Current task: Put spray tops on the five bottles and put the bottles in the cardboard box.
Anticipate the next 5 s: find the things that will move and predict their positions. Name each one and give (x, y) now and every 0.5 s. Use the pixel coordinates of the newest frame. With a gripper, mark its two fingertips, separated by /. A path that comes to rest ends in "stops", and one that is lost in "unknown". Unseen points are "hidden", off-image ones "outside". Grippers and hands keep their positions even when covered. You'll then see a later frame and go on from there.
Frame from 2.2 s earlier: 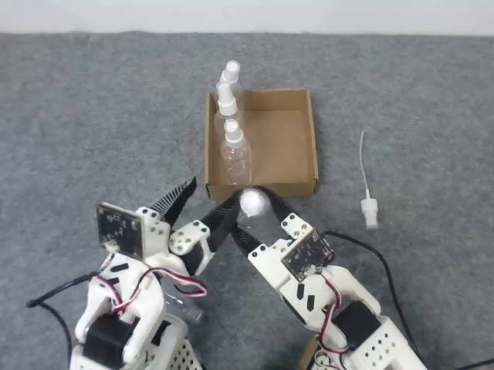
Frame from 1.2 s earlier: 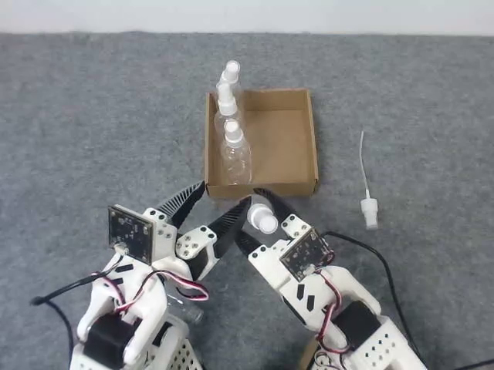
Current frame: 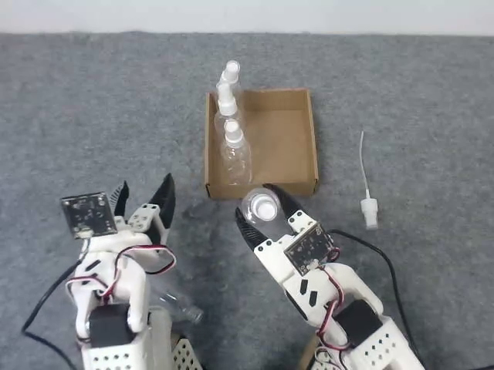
clear bottle with white spray top: (261, 208) (271, 208) (279, 194) (285, 170) (285, 148) (281, 131) (279, 108) (275, 94) (280, 91) (285, 86) (283, 92)
left gripper: (125, 181)/(170, 173) (122, 183)/(165, 175) (119, 184)/(162, 174) (117, 183)/(160, 173) (113, 182)/(156, 171) stops
right gripper: (237, 208)/(264, 184) (246, 208)/(274, 185) (253, 193)/(284, 171) (259, 167)/(292, 146) (260, 145)/(296, 126) (258, 130)/(295, 115) (258, 113)/(294, 102) (255, 103)/(291, 94) (261, 101)/(297, 93) (263, 92)/(301, 88) (263, 93)/(300, 89)

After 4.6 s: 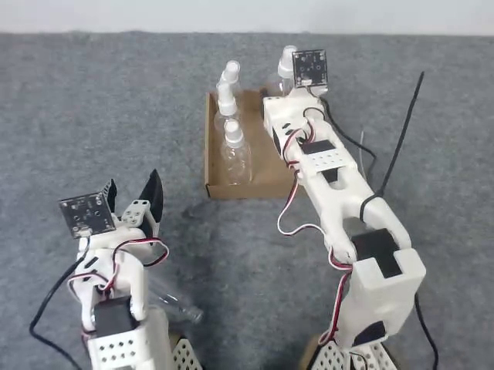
clear bottle with white spray top: (286, 85) (283, 93) (279, 103) (284, 103) (291, 102) (292, 103) (305, 99) (308, 104) (311, 109) stops
cardboard box: (261, 143) (261, 143) (261, 143) (261, 143) (261, 143) (263, 143) (269, 140) stops
clear bottle with white spray top: (235, 153) (235, 153) (235, 153) (235, 153) (236, 153) (237, 151) (240, 140) stops
clear bottle with white spray top: (228, 120) (228, 120) (228, 120) (228, 120) (229, 120) (231, 118) (244, 107) (246, 106) stops
clear bottle with white spray top: (230, 97) (230, 97) (230, 97) (230, 97) (231, 97) (233, 95) (252, 88) (256, 88) (259, 88) stops
right gripper: (263, 89)/(301, 86) (262, 94)/(299, 90) (261, 102)/(297, 96) (265, 101)/(301, 96) (269, 100)/(307, 96) (269, 103)/(310, 98) (269, 108)/(321, 101) (271, 112)/(324, 104) (274, 116)/(327, 107) (275, 116)/(330, 108) (277, 116)/(332, 109)

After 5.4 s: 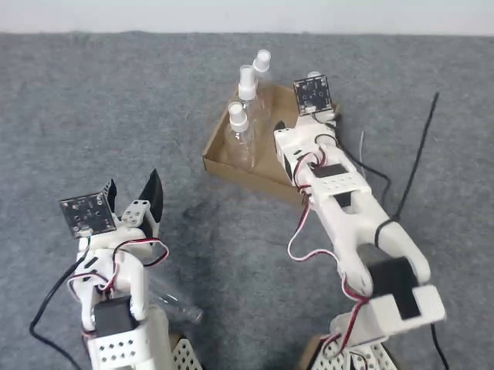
right gripper: (280, 121)/(338, 113) (285, 129)/(343, 121) (293, 141)/(349, 132) (310, 171)/(361, 160) (335, 203)/(381, 190) (350, 217)/(393, 203) (350, 214)/(391, 202) (355, 214)/(388, 203) (367, 211)/(386, 204) (371, 212)/(386, 206) (373, 218)/(389, 210)

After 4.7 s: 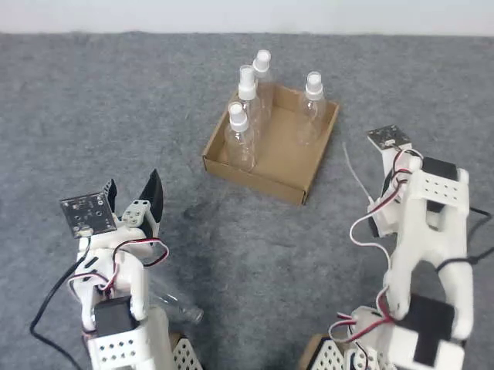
white spray top with tube: (368, 194) (371, 197) (310, 207) (255, 217) (230, 220) hidden (255, 197) stops
left gripper: (113, 179)/(155, 169) (113, 179)/(155, 169) (111, 179)/(154, 169) (109, 180)/(151, 169) (101, 181)/(144, 170) (96, 182)/(139, 169) (62, 194)/(104, 173) (9, 229)/(46, 201) (39, 247)/(74, 235) (69, 265)/(101, 269) (96, 272)/(125, 287)
right gripper: (371, 214)/(387, 207) (374, 220)/(390, 213) (320, 231)/(333, 220) (272, 239)/(281, 225) (247, 236)/(256, 221) (249, 235)/(262, 214) (251, 237)/(270, 208) (254, 241)/(274, 211) (257, 243)/(277, 213) (259, 246)/(279, 215) (260, 247)/(281, 217)

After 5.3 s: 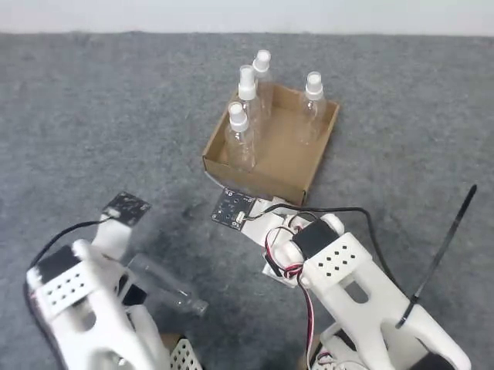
clear bottle without top: (167, 284) (196, 240) (184, 267) (180, 271) (182, 267) (195, 248) (208, 229) (215, 221) (216, 218) (217, 216) (218, 215)
left gripper: (110, 266)/(137, 282) (141, 233)/(169, 248) (125, 227)/(157, 235) (95, 238)/(128, 243) (93, 249)/(124, 262) (106, 243)/(138, 252) (119, 236)/(152, 242) (122, 234)/(155, 238) (118, 235)/(151, 237) (114, 236)/(147, 236) (113, 236)/(147, 236)
right gripper: (260, 247)/(281, 217) (260, 247)/(281, 217) (260, 247)/(281, 217) (260, 247)/(281, 217) (260, 247)/(281, 217) (260, 247)/(281, 217) (260, 247)/(281, 217) (249, 246)/(270, 215) (231, 244)/(251, 211) (214, 242)/(232, 208) (215, 237)/(232, 207)

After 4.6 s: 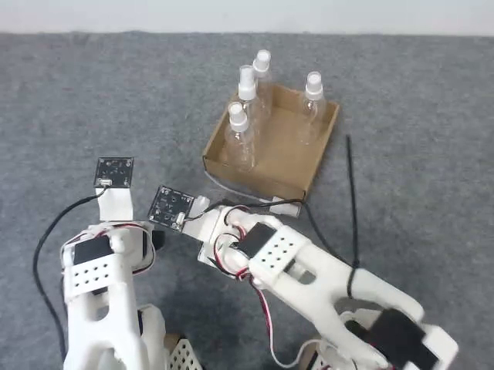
clear bottle without top: (218, 216) (218, 215) (223, 212) (227, 204) (229, 194) (239, 191) (287, 190) (335, 198) (343, 208) (340, 213) hidden
right gripper: (210, 241)/(228, 207) (216, 236)/(233, 207) (222, 230)/(238, 206) (224, 222)/(242, 199) (226, 213)/(246, 191) (233, 210)/(256, 189) (278, 207)/(306, 190) (323, 212)/(354, 202) (330, 220)/(361, 214) (325, 221)/(356, 222) (328, 219)/(358, 226)

